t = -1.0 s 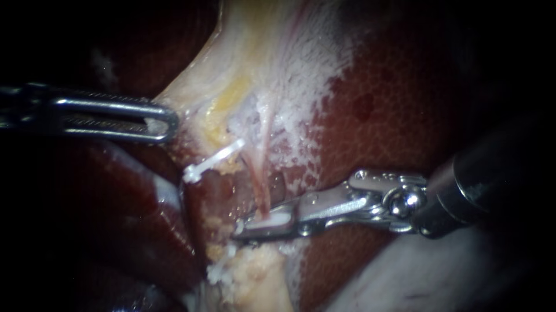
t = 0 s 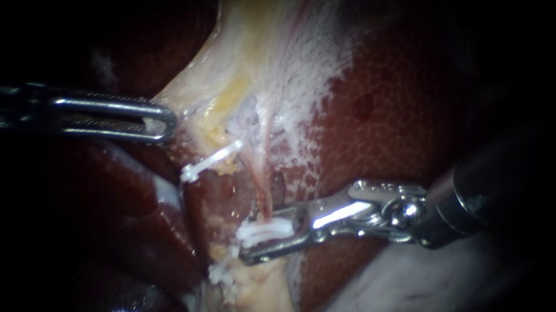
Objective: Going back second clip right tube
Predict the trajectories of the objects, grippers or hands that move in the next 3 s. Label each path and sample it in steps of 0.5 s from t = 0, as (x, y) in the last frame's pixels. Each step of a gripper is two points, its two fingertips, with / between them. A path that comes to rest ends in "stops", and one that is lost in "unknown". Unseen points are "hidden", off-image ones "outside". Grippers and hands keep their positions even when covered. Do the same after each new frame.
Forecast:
pale yellowish gallbladder: (241, 80) (240, 80) (240, 80) (242, 80) (245, 80) (253, 80) (258, 80)
left gripper: (174, 118)/(174, 129) (172, 117)/(172, 129) (171, 118)/(171, 129) (175, 119)/(174, 129) (181, 120)/(180, 130) (204, 128)/(203, 138) (219, 133)/(218, 142)
right gripper: (252, 214)/(242, 257) (276, 202)/(269, 248) (311, 186)/(308, 236) (333, 175)/(333, 229) (341, 170)/(341, 225) (342, 167)/(343, 224) (342, 165)/(344, 224)

